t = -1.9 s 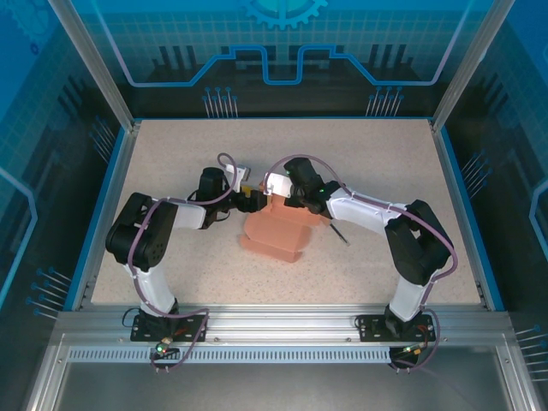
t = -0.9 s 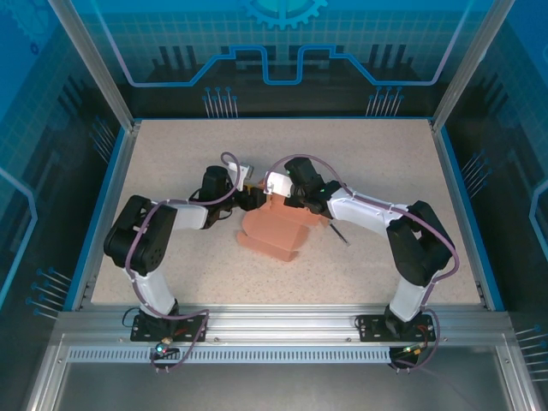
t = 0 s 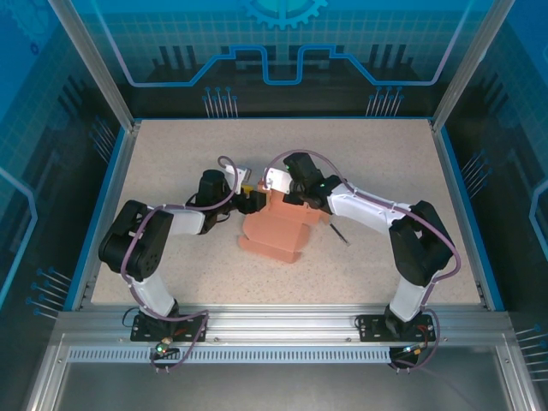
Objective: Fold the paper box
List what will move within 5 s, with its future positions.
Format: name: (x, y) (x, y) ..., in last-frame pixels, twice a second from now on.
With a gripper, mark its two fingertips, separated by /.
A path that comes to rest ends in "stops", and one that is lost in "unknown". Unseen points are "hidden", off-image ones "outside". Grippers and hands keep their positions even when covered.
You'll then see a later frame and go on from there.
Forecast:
robot's left gripper: (253, 190)/(266, 195) (250, 192)/(267, 199) (241, 192)/(262, 199) (235, 191)/(256, 197) (246, 186)/(269, 195) (241, 188)/(264, 195) (231, 191)/(251, 195) (226, 190)/(243, 189) (237, 193)/(252, 194) (244, 194)/(259, 197) (248, 193)/(264, 198)

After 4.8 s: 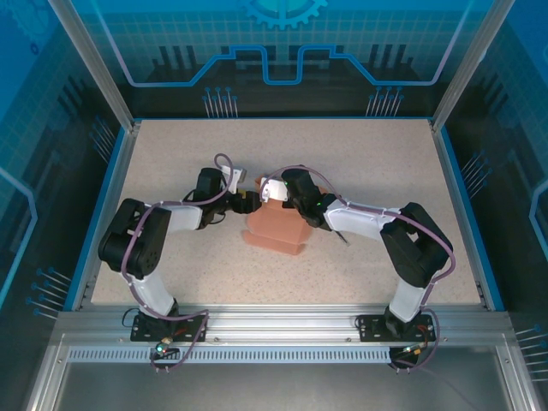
robot's left gripper: (246, 194)/(261, 198) (250, 192)/(266, 197) (253, 189)/(270, 196) (254, 188)/(270, 195) (255, 190)/(270, 195) (255, 189)/(272, 195) (257, 188)/(270, 193) (252, 189)/(264, 193) (247, 192)/(263, 197) (238, 190)/(258, 196) (221, 193)/(239, 193)

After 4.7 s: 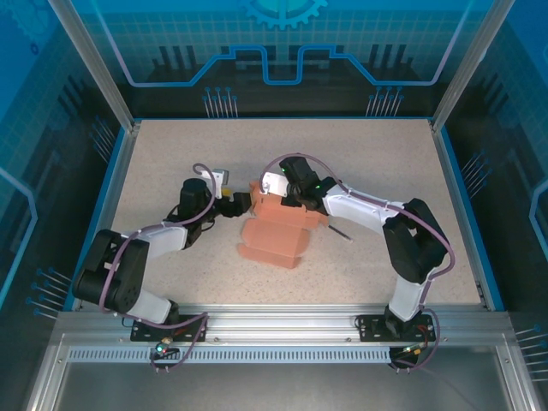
salmon-pink paper box: (279, 224) (279, 222) (280, 220) (280, 219) stops
robot's left gripper: (230, 192)/(249, 195) (223, 195)/(240, 194) (237, 198)/(252, 199) (246, 197)/(260, 199) (248, 193)/(264, 197) (250, 193)/(268, 198) (252, 191)/(270, 196) (257, 190)/(272, 194) (259, 189)/(271, 192) (256, 186)/(266, 189) (253, 187)/(265, 191)

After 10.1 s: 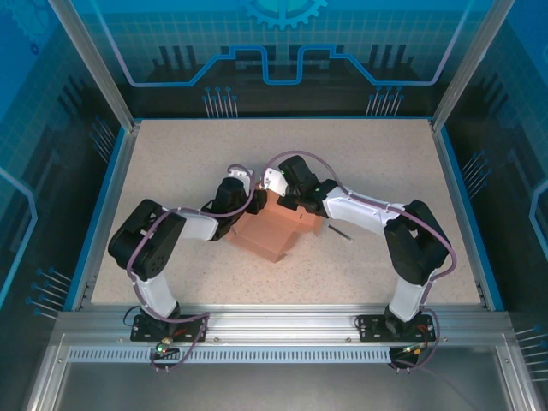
robot's left gripper: (248, 189)/(262, 192) (246, 184)/(263, 187) (248, 191)/(262, 194) (254, 190)/(258, 191) (256, 191)/(259, 191) (252, 190)/(263, 192) (248, 186)/(263, 189) (252, 197)/(263, 200) (255, 198)/(262, 200) (256, 195)/(259, 195) (255, 192)/(262, 193)

